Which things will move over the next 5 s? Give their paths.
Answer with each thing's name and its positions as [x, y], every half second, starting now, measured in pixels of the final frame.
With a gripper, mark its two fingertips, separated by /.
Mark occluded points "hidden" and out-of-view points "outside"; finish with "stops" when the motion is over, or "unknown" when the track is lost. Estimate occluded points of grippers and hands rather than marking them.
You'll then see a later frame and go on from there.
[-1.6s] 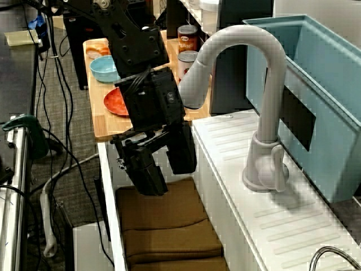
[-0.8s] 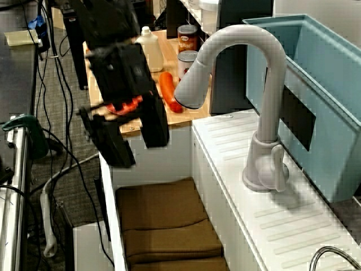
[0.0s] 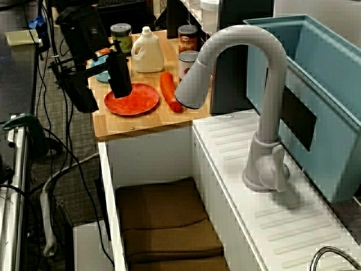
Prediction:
black robot gripper: [89, 110]/[123, 94] [116, 101]/[146, 87] [143, 92]/[169, 79] [153, 83]/[179, 72] [152, 82]/[178, 72] [154, 92]/[178, 80] [160, 94]/[182, 80] [159, 95]/[181, 81] [154, 98]/[177, 85] [151, 100]/[173, 89] [154, 97]/[172, 88]

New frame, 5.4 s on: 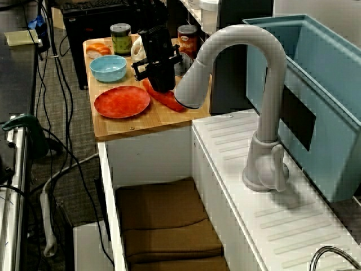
red toy sausage: [164, 96] [164, 96] [165, 95] [165, 95] [165, 95] [165, 95] [162, 94] [159, 89] [156, 85] [154, 72] [160, 73]
red plate: [122, 102] [122, 102] [122, 102] [122, 102] [123, 100] [134, 96] [147, 113] [151, 115] stops
white and red can: [191, 67] [191, 67] [188, 70] [185, 73] [185, 73] [186, 72] [183, 69] [182, 68] [183, 69] [185, 73] [184, 72]
black robot gripper: [160, 91]/[168, 88] [161, 90]/[169, 87] [155, 94]/[171, 86] [152, 100]/[173, 88] [153, 103]/[175, 90] [156, 107]/[176, 91] [156, 103]/[172, 89] [153, 98]/[169, 83] [149, 93]/[166, 78] [149, 81]/[166, 68] [155, 84]/[173, 69]

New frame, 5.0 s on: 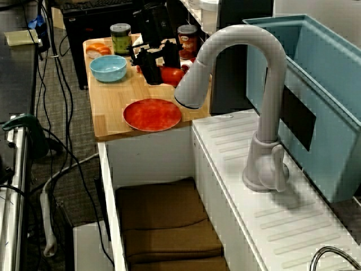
red toy sausage: [160, 73] [159, 88] [159, 97] [161, 105] [163, 112] stops
black robot gripper: [155, 84]/[173, 69] [154, 98]/[171, 83] [153, 105]/[171, 90] [151, 107]/[171, 93] [149, 108]/[170, 95] [149, 99]/[165, 87] [149, 90]/[159, 78] [154, 86]/[157, 72] [156, 84]/[153, 72] [156, 80]/[152, 69] [160, 81]/[155, 70]

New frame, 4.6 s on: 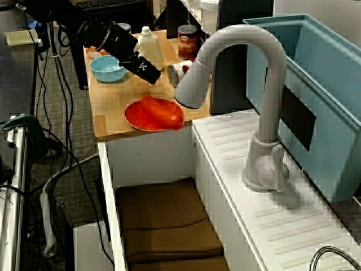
white and red can: [186, 73] [186, 73] [186, 73] [186, 73] [186, 73] [186, 73] [186, 73] [185, 71] [182, 68] [177, 64] [174, 61]
black robot gripper: [156, 80]/[152, 69] [160, 82]/[156, 71] [165, 84]/[160, 73] [175, 88]/[172, 75] [186, 92]/[184, 78] [191, 87]/[188, 73] [195, 84]/[192, 70] [193, 84]/[191, 71] [188, 81]/[187, 68] [182, 69]/[180, 58] [178, 62]/[176, 52]

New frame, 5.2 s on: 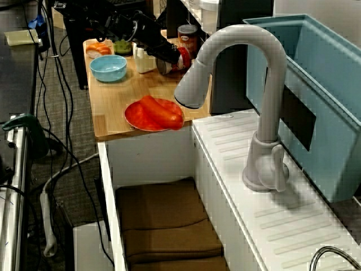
white and red can: [173, 60] [170, 59] [166, 52] [165, 51] stops
cream plastic jug: [146, 52] [139, 53] [127, 57] stops
black robot gripper: [177, 60]/[174, 50] [174, 57]/[172, 47] [171, 51]/[170, 42] [170, 50]/[169, 41] [170, 51]/[168, 42] [171, 52]/[164, 47] [169, 50]/[160, 50] [163, 48]/[157, 47] [156, 46]/[151, 43] [145, 52]/[150, 46] [140, 59]/[147, 52]

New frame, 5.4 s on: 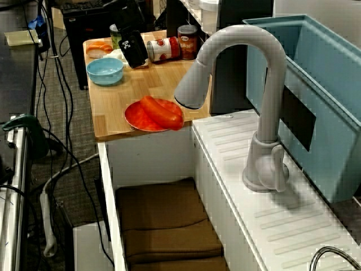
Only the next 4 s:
black robot gripper: [138, 65]/[144, 58] [129, 69]/[134, 61] [124, 70]/[129, 62] [120, 72]/[125, 64] [119, 71]/[124, 63] [119, 68]/[124, 60] [119, 67]/[123, 60] stops

